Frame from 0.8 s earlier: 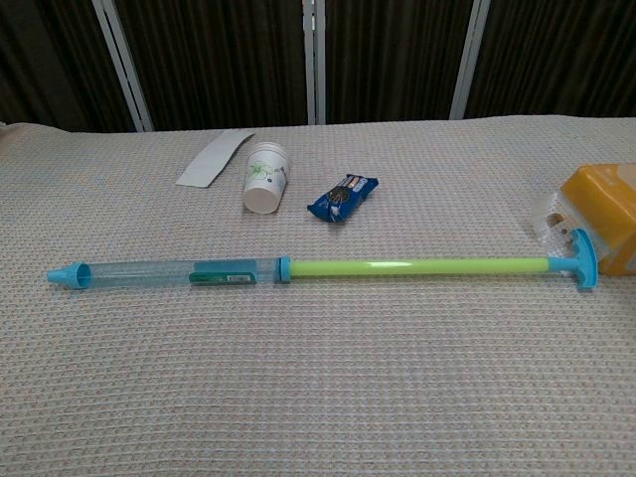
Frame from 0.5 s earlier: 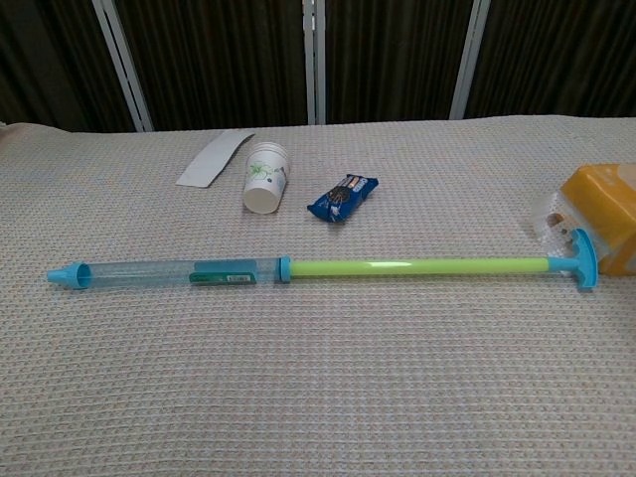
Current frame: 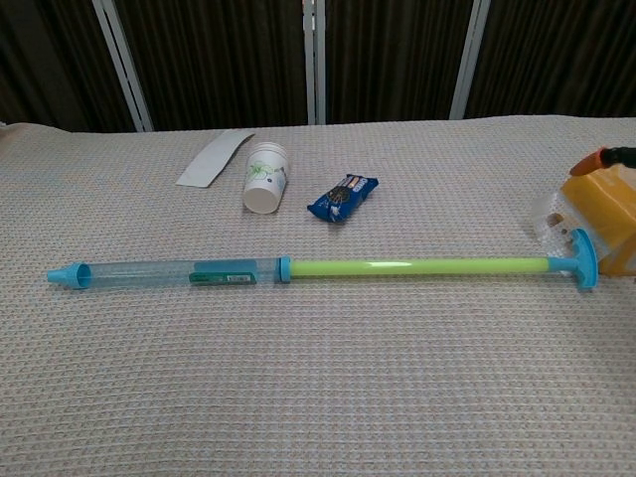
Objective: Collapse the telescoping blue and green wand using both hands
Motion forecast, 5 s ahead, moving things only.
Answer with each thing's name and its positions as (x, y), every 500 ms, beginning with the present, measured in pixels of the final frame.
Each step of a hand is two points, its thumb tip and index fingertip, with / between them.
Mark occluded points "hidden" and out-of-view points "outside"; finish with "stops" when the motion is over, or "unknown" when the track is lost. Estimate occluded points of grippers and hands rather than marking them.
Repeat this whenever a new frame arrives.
blue and green telescoping wand: (322, 268) (322, 268) (322, 268) (320, 268) (318, 268) (321, 267) (325, 266) (330, 265) (331, 259) (329, 251) (323, 251)
left robot hand: outside outside outside outside (23, 244)/(51, 182) (87, 271)/(105, 225) (126, 290)/(138, 254) (134, 296)/(143, 264) (138, 289)/(142, 263) (151, 276)/(154, 249) (180, 271)/(183, 242)
right robot hand: (634, 280)/(571, 173) (551, 285)/(522, 238) (533, 274)/(523, 251) (532, 273)/(529, 258) (530, 269)/(527, 254) (533, 267)/(531, 252) (538, 265)/(536, 250) (544, 262)/(541, 246) (545, 258)/(541, 242) (519, 260)/(514, 242) (470, 263)/(466, 244)

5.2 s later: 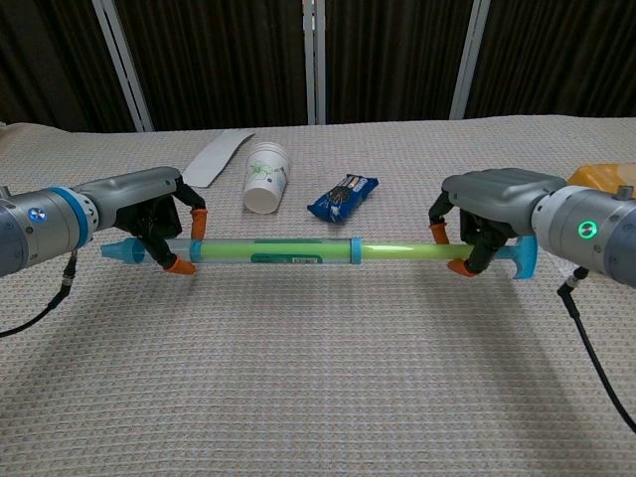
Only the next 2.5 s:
blue and green telescoping wand: (319, 251) (311, 252) (307, 253) (316, 235) stops
left robot hand: (194, 270)/(197, 241) (207, 272)/(210, 243) (214, 274)/(216, 244) (175, 243)/(199, 173) (121, 206)/(143, 124) outside
right robot hand: (448, 264)/(444, 245) (420, 265)/(416, 245) (405, 265)/(398, 245) (444, 271)/(396, 176) (546, 236)/(509, 128) (634, 214)/(622, 97)

